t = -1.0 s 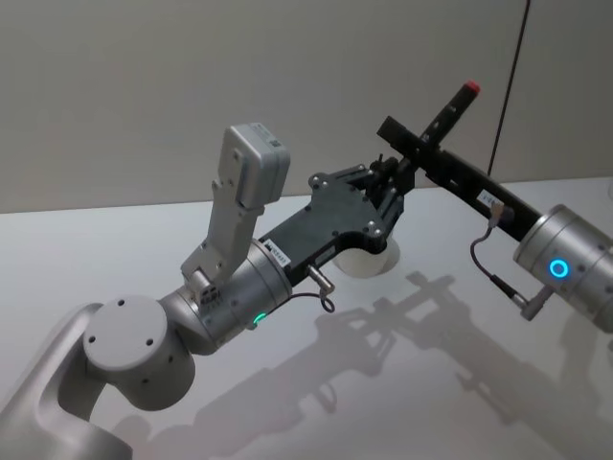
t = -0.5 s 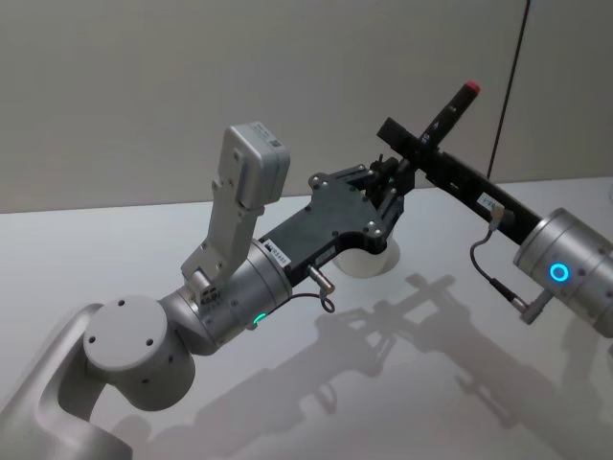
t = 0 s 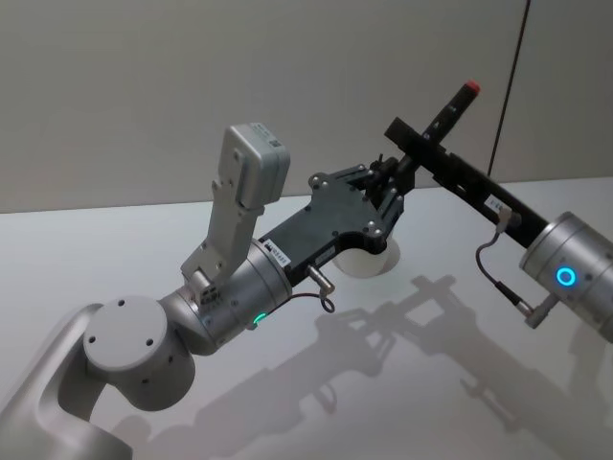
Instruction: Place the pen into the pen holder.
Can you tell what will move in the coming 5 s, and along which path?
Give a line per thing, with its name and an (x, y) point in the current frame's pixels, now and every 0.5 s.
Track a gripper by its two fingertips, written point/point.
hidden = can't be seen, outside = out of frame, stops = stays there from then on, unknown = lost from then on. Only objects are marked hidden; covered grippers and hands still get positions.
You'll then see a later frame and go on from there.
black marker pen with red ends: (423, 145) (423, 145) (423, 145) (423, 145) (423, 145) (423, 145) (422, 145) (422, 145) (432, 134) (444, 122) (440, 118)
robot's left gripper: (397, 169)/(408, 177) (397, 169)/(408, 177) (397, 169)/(408, 177) (397, 169)/(408, 177) (397, 169)/(408, 177) (397, 169)/(408, 178) (389, 159)/(421, 184) (377, 150)/(433, 195) stops
robot's right gripper: (394, 125)/(428, 143) (400, 120)/(433, 139) (401, 112)/(433, 132) (402, 111)/(430, 129) (410, 116)/(423, 124) (415, 119)/(421, 123) (415, 119)/(422, 123) (415, 119)/(422, 123) (424, 105)/(430, 108) (440, 92)/(448, 93) (433, 89)/(441, 88)

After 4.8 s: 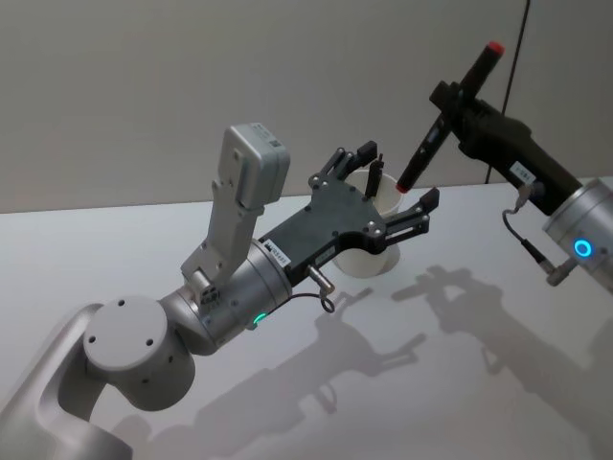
black marker pen with red ends: (449, 117) (425, 120) (401, 129) (386, 142) (377, 198) stops
robot's left gripper: (376, 150)/(434, 195) (376, 150)/(434, 195) (376, 150)/(434, 195) (376, 150)/(434, 195) (376, 150)/(434, 195) (376, 150)/(434, 195) (376, 150)/(434, 195) (376, 150)/(434, 195) (366, 151)/(424, 194) (321, 156)/(381, 194) (272, 161)/(332, 194)
robot's right gripper: (441, 88)/(449, 89) (415, 94)/(424, 91) (386, 110)/(395, 104) (369, 124)/(379, 118) (354, 133)/(371, 123) (338, 143)/(378, 117) (350, 133)/(402, 102) (405, 125)/(461, 98) (429, 132)/(487, 106) (444, 166)/(505, 143) (464, 201)/(528, 180)

